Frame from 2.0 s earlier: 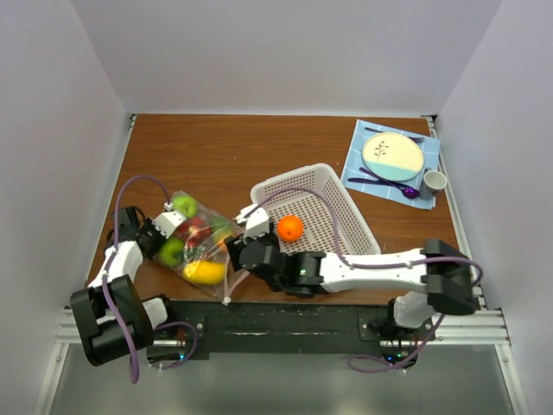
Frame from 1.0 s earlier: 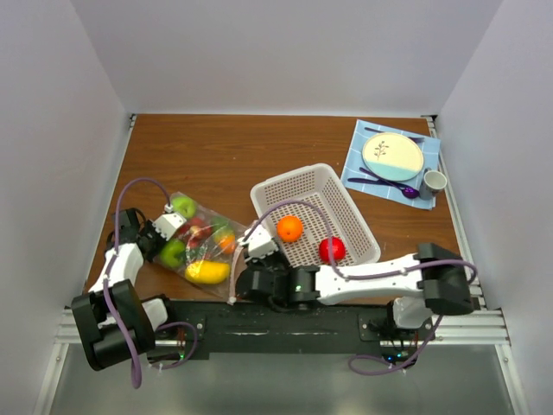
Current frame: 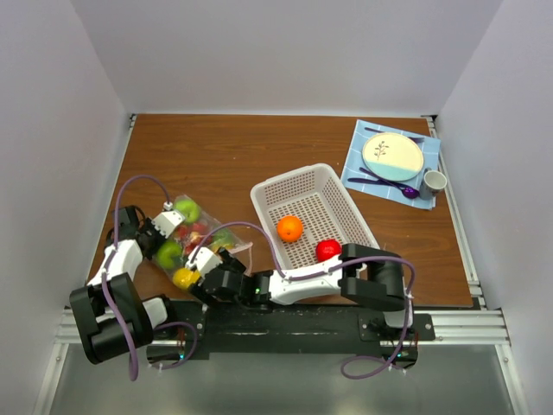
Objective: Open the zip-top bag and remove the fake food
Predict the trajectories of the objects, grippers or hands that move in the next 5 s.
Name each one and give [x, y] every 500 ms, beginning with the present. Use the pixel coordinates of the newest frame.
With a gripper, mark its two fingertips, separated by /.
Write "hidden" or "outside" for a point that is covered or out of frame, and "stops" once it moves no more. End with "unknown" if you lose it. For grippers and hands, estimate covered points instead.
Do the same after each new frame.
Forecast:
clear zip-top bag: [199, 246] [194, 246] [191, 247] [200, 251] [205, 251] [210, 252] [210, 252] [209, 252] [209, 252] [207, 251] [203, 251]
red apple: [328, 252] [332, 250] [331, 249] [329, 247] [334, 246] [339, 245] [344, 241] stops
yellow mango: [193, 276] [188, 280] [184, 278] [209, 269] [246, 247] [283, 225] hidden [319, 254] [318, 255] [317, 257] [314, 258]
green-orange mango: [224, 245] [222, 250] [218, 254] [224, 250] [227, 248] [230, 247] [234, 247] [234, 246] [233, 246] [237, 246] [239, 245]
red lychee bunch with leaves: [193, 239] [192, 243] [191, 242] [194, 244] [197, 246] [201, 248] stops
green apple: [168, 254] [166, 255] [164, 255] [166, 254] [170, 255] [175, 256] [179, 261] stops
robot's left gripper: [153, 244]/[153, 244] [153, 245]/[153, 245] [153, 245]/[153, 245] [142, 237]/[142, 237] [139, 226]/[139, 226] [145, 228]/[164, 243] [161, 241]/[163, 242] [158, 228]/[159, 229] [154, 226]/[169, 235] [173, 228]/[186, 237] [176, 239]/[181, 243]
robot's right gripper: [204, 290]/[222, 265] [197, 301]/[213, 275] [186, 298]/[200, 276] [217, 286]/[229, 272] [261, 276]/[277, 267] [285, 247]/[304, 242] [302, 243]/[333, 238] [268, 271]/[277, 266] [253, 264]/[264, 258] [238, 266]/[259, 255] [226, 262]/[250, 250]

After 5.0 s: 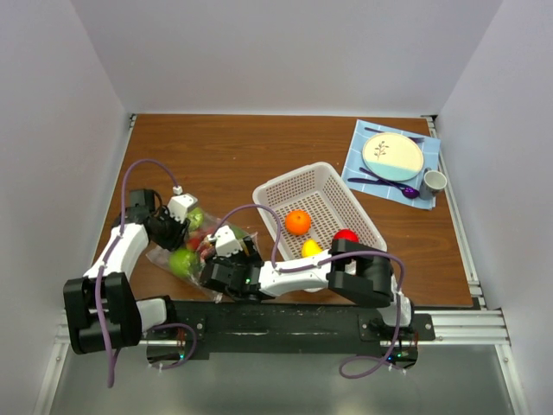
fake orange: [298, 222] [298, 222] [298, 222] [298, 222] [290, 214] stops
green-orange mango: [239, 245] hidden [246, 250] [310, 235] [317, 224] [310, 223] stops
red lychee bunch with leaves: [204, 248] [209, 251] [209, 249] [209, 248] [210, 248] [210, 248] [209, 248] [205, 246] [205, 244] [204, 253] [223, 259]
robot's left gripper: [175, 238]/[182, 243] [177, 245]/[177, 245] [170, 245]/[170, 245] [167, 245]/[167, 245] [172, 241]/[172, 241] [174, 241]/[174, 241] [173, 245]/[173, 245] [170, 240]/[170, 240] [178, 235]/[178, 235] [178, 240]/[178, 240] [173, 245]/[173, 245]
robot's right gripper: [225, 261]/[250, 250] [248, 261]/[258, 257] [252, 271]/[260, 267] [307, 258]/[323, 256] [285, 258]/[319, 250] [258, 270]/[281, 258] [249, 257]/[269, 244] [224, 267]/[248, 248] [209, 275]/[229, 254] [223, 270]/[224, 270] [239, 277]/[239, 277]

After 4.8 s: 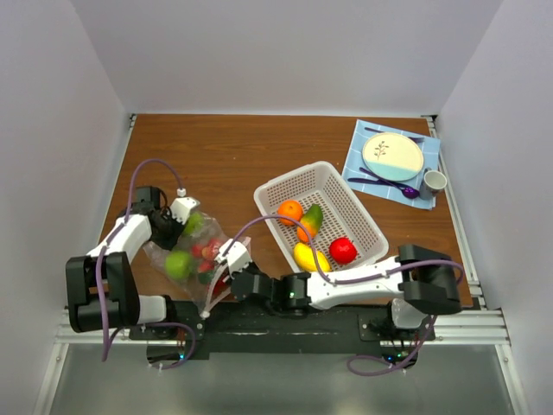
clear zip-top bag: [198, 258] [206, 252] [212, 248] [216, 249] [217, 249] [211, 251] [205, 252] stops
fake orange: [290, 213] [290, 213] [290, 213] [285, 211] [281, 209] [280, 209] [279, 210] [275, 212] stops
green-orange mango: [309, 223] [309, 223] [309, 223] [304, 220] [301, 218] [300, 218] [299, 219] [294, 224] stops
red lychee bunch with leaves: [212, 262] [245, 253] [289, 238] [326, 225] [328, 226] [328, 226] [326, 227] [323, 228] stops
green apple: [191, 223] [191, 222] [191, 221] [191, 220] [192, 219] [216, 237] [244, 259] [239, 255] stops
green apple: [180, 265] [192, 260] [207, 260] [224, 260] [225, 260] [221, 267] [215, 274] [211, 270] stops
robot's left gripper: [175, 245]/[175, 245] [171, 246]/[171, 246] [168, 247]/[168, 247] [164, 238]/[175, 246] [168, 248]/[168, 248] [165, 221]/[165, 221] [162, 234]/[162, 234] [156, 237]/[156, 237] [133, 186]/[151, 200] [196, 221]/[204, 230] [214, 231]/[221, 240]
robot's right gripper: [234, 274]/[234, 274] [270, 266]/[270, 265] [316, 250]/[316, 250] [320, 240]/[356, 240] [288, 252]/[322, 243] [259, 269]/[290, 256] [254, 278]/[282, 265] [256, 297]/[276, 285] [243, 294]/[263, 282] [242, 292]/[262, 281] [244, 281]/[265, 269]

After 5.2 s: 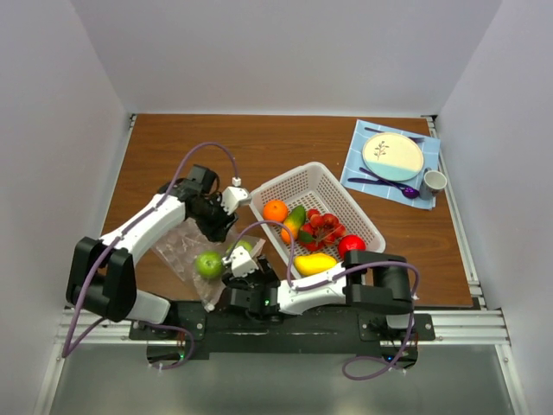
clear zip-top bag: [206, 255] [207, 254] [200, 256] [195, 259] [194, 261] [194, 261] [192, 262] [190, 262] [197, 253] [198, 240] [200, 237]
green apple: [240, 252] hidden hidden [245, 252] [278, 237] [291, 243] [297, 246] stops
green apple: [209, 265] [207, 264] [207, 270] [206, 271] [206, 271] [206, 271] [206, 275] [205, 275] [201, 267] [192, 257] [191, 256]
robot's left gripper: [218, 230]/[225, 240] [222, 236]/[227, 246] [220, 243]/[224, 252] [205, 240]/[210, 247] [196, 194]/[210, 212] [182, 248]/[192, 263] [179, 257]/[188, 271] [183, 257]/[191, 270] [198, 238]/[207, 251] [192, 217]/[203, 233] [157, 226]/[170, 241]
robot's right gripper: [241, 278]/[263, 266] [228, 270]/[253, 257] [227, 264]/[250, 252] [229, 272]/[253, 258] [283, 235]/[312, 232] [276, 246]/[309, 236] [239, 277]/[261, 259] [230, 261]/[251, 243] [222, 284]/[241, 265] [216, 286]/[236, 269] [224, 280]/[243, 266]

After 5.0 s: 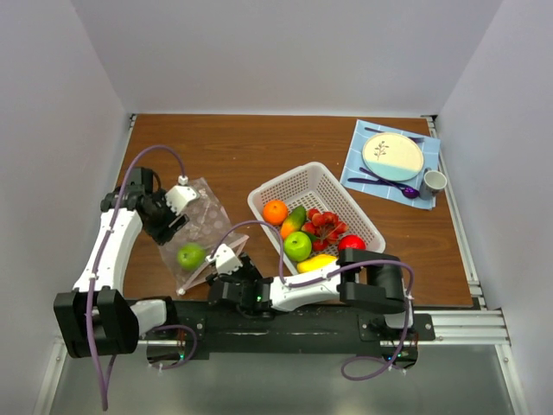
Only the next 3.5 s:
clear zip-top bag: [200, 237] [199, 237] [206, 240] [219, 244] [218, 246] [212, 245] [206, 241] [206, 241]
green apple: [191, 256] [190, 257] [195, 261] hidden hidden [224, 261] [279, 212] hidden
robot's left gripper: [157, 223]/[170, 238] [162, 226]/[175, 238] [177, 237]/[187, 250] [196, 242]/[204, 256] [196, 248]/[204, 262] [184, 248]/[194, 260] [177, 223]/[191, 235] [168, 198]/[194, 216]
robot's right gripper: [224, 281]/[244, 267] [212, 276]/[231, 262] [208, 277]/[226, 263] [203, 282]/[226, 264] [202, 281]/[224, 265] [216, 280]/[239, 264] [265, 223]/[294, 216] [299, 209]/[336, 204]

